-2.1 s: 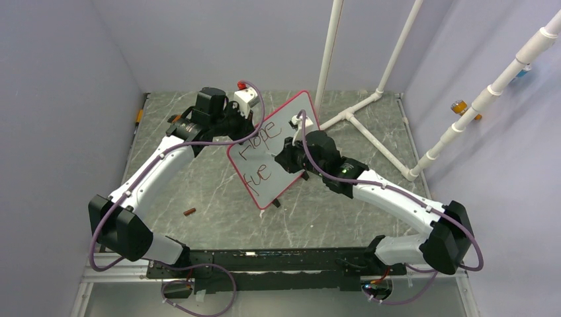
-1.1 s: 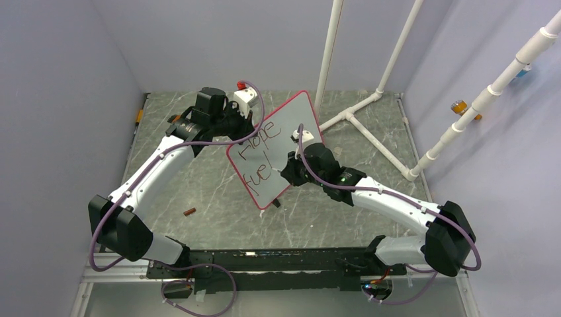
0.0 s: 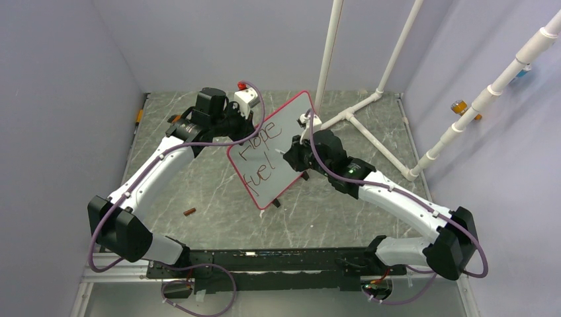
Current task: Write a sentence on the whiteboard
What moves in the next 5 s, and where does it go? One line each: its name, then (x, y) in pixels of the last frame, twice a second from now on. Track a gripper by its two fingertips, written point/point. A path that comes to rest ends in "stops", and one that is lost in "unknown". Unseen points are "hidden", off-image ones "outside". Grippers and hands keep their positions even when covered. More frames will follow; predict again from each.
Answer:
white marker pen: (290, 158) (290, 158) (288, 162) (291, 168) (295, 170) (294, 171) (295, 165) (304, 159) (302, 153) (300, 149) (301, 157)
robot's right gripper: (285, 155)/(287, 154) (285, 156)/(287, 156) (282, 161)/(284, 161) (285, 165)/(287, 164) (288, 168)/(290, 168) (287, 170)/(288, 170) (290, 164)/(292, 163) (301, 157)/(303, 156) (298, 149)/(300, 149) (293, 145)/(295, 145) (296, 158)/(298, 158)

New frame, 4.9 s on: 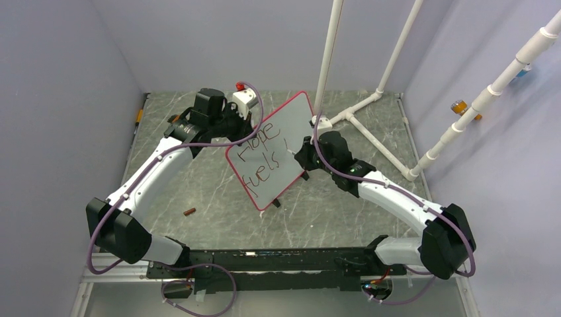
white marker pen: (302, 158) (301, 155) (301, 152) (303, 156) (306, 160) (304, 154) (305, 152) (304, 149) (304, 153) (307, 153) (308, 146)
robot's right gripper: (296, 156)/(297, 156) (297, 161)/(299, 161) (296, 151)/(298, 150) (297, 151)/(299, 151) (300, 158)/(302, 157) (299, 151)/(301, 150) (300, 150)/(302, 149) (299, 145)/(301, 145) (299, 151)/(301, 151) (302, 153)/(304, 153) (303, 143)/(305, 143)

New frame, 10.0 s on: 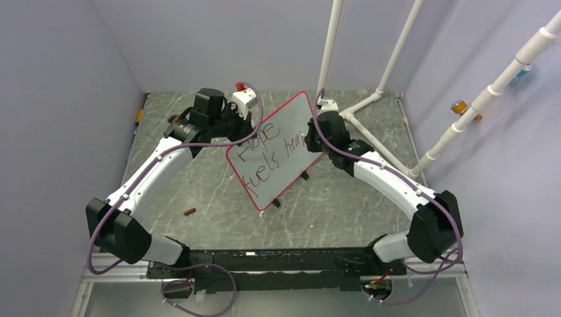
white marker pen: (314, 141) (316, 138) (318, 139) (318, 143) (323, 140) (323, 137) (321, 140) (323, 148) (325, 146) (328, 140) (330, 134)
robot's right gripper: (306, 139)/(308, 139) (309, 135)/(311, 135) (312, 136)/(314, 136) (311, 140)/(313, 140) (316, 138)/(318, 138) (316, 134)/(318, 134) (313, 133)/(315, 133) (315, 149)/(317, 149) (317, 144)/(319, 144) (319, 140)/(321, 140) (324, 130)/(326, 130)

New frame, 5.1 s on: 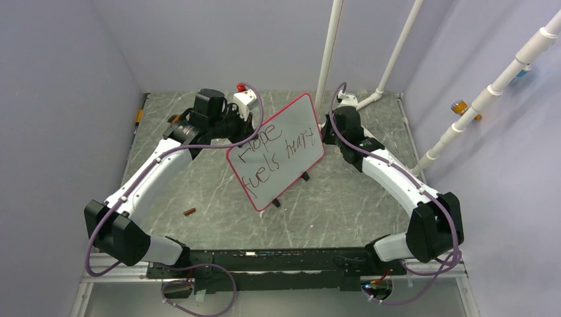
white marker pen: (330, 133) (329, 135) (329, 136) (329, 137) (329, 139) (328, 141) (328, 142) (337, 141) (337, 145) stops
robot's right gripper: (323, 130)/(325, 131) (321, 132)/(323, 132) (319, 134)/(321, 134) (319, 137)/(321, 138) (321, 138)/(323, 138) (320, 140)/(322, 140) (320, 140)/(322, 140) (332, 138)/(333, 138) (332, 143)/(334, 143) stops

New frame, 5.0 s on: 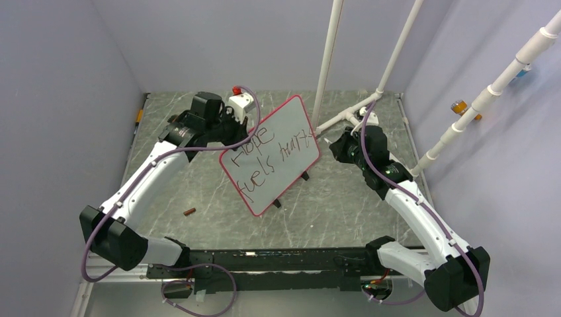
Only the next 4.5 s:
robot's left gripper: (248, 139)/(249, 140) (237, 141)/(241, 145) (234, 145)/(241, 151) (233, 142)/(244, 149) (209, 137)/(226, 144) (171, 199)/(195, 189) (170, 215)/(185, 190) (185, 217)/(193, 192) (187, 218)/(189, 199) (188, 220)/(189, 203)

